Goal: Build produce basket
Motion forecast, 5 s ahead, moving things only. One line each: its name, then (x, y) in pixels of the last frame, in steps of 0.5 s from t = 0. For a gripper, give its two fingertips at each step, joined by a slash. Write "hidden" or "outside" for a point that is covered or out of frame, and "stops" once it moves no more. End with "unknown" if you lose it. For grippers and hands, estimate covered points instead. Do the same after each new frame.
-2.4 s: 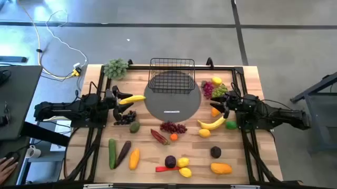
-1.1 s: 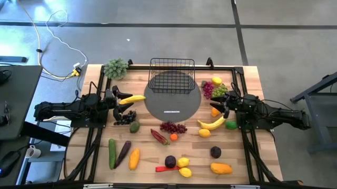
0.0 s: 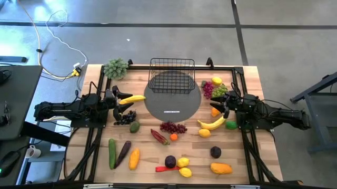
orange papaya: (134, 159) (134, 159) (134, 159) (134, 159) (134, 159) (134, 159) (134, 159) (134, 159) (134, 159) (134, 158) (140, 150)
robot's left gripper: (133, 96)/(134, 103) (134, 99)/(135, 105) (129, 109)/(132, 114) (125, 127)/(130, 130) (125, 135)/(131, 138) (126, 140)/(135, 144) (128, 152)/(136, 156) (130, 154)/(138, 159) (131, 155)/(139, 160) (132, 155)/(139, 160) (139, 150)/(145, 153)

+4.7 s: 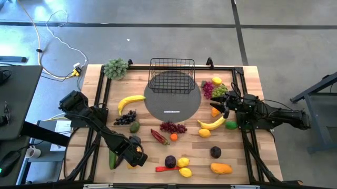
orange papaya: (134, 158) (144, 145) (154, 112) (156, 82) (156, 66) (159, 69) (160, 71) (162, 74) (164, 79) stops
robot's left gripper: (134, 155)/(139, 158) (145, 141)/(150, 143) (154, 109)/(159, 112) (156, 79)/(160, 83) (156, 63)/(161, 67) (157, 67)/(162, 70) (157, 69)/(162, 73) (155, 69)/(162, 74) (159, 67)/(165, 73) (164, 71)/(168, 78) (166, 84)/(170, 93)

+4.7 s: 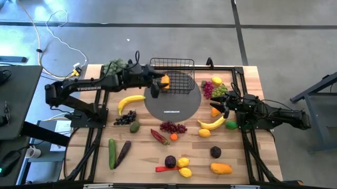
robot's left gripper: (166, 76)/(169, 84) (166, 91)/(170, 100) (163, 106)/(167, 115) (159, 117)/(163, 124) (155, 126)/(159, 132) (154, 129)/(158, 135) (154, 131)/(157, 136) (153, 133)/(156, 139) stops
robot's right gripper: (210, 103)/(210, 99) (210, 103)/(210, 99) (210, 103)/(210, 99) (210, 106)/(210, 100) (210, 106)/(210, 99) (210, 104)/(210, 101) (213, 104)/(211, 102) (219, 104)/(217, 102) (213, 119)/(214, 115) (211, 140)/(213, 134) (215, 159)/(218, 152)

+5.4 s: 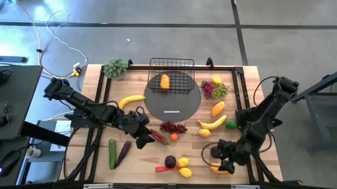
orange papaya: (221, 169) (221, 169) (221, 168) (222, 167) (217, 165) (202, 156) (188, 147) (172, 119) (167, 90) (170, 77) (173, 70)
robot's left gripper: (152, 134)/(154, 141) (151, 134)/(154, 141) (151, 134)/(154, 141) (151, 134)/(154, 141) (152, 131)/(155, 137) (153, 121)/(157, 128) (150, 110)/(156, 116) (149, 99)/(155, 105) (146, 87)/(153, 93) (144, 81)/(151, 87) (143, 81)/(150, 86)
robot's right gripper: (219, 170)/(221, 161) (220, 173)/(223, 163) (220, 172)/(222, 162) (222, 172)/(225, 163) (223, 179)/(224, 172) (210, 176)/(212, 170) (187, 152)/(190, 147) (170, 124)/(174, 119) (165, 92)/(169, 89) (170, 72)/(175, 70) (170, 75)/(174, 73)

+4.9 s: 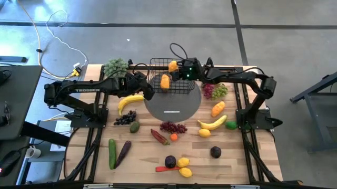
orange papaya: (173, 69) (173, 73) (173, 74) (172, 76) (172, 75) (172, 76) (176, 77) stops
robot's left gripper: (143, 81)/(150, 86) (143, 81)/(150, 86) (144, 82)/(151, 87) (144, 82)/(151, 88) (145, 82)/(151, 89) (145, 83)/(151, 89) (145, 82)/(151, 89) (145, 83)/(151, 90) (147, 90)/(151, 98) (137, 98)/(140, 106) (133, 110)/(138, 117)
robot's right gripper: (170, 73)/(175, 72) (169, 77)/(174, 76) (169, 78)/(174, 77) (168, 79)/(174, 78) (168, 76)/(173, 75) (169, 76)/(174, 75) (168, 77)/(174, 77) (171, 78)/(177, 76) (171, 89)/(177, 87) (173, 100)/(180, 98) (173, 104)/(180, 101)

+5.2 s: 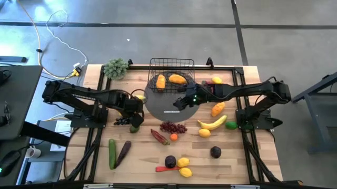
green avocado: (135, 127) (135, 127) (135, 127) hidden hidden hidden hidden (156, 74) (157, 66) stops
robot's left gripper: (132, 114)/(138, 120) (131, 121)/(138, 126) (132, 125)/(139, 129) (131, 126)/(138, 130) (133, 127)/(138, 131) (139, 116)/(143, 119) (150, 94)/(153, 98) (155, 73)/(158, 77) (155, 64)/(159, 69) stops
robot's right gripper: (174, 104)/(180, 101) (180, 100)/(186, 96) (182, 102)/(188, 97) (184, 104)/(189, 98) (184, 104)/(190, 99) (185, 104)/(190, 99) (186, 100)/(193, 96) (192, 96)/(201, 94) (194, 91)/(203, 90) stops

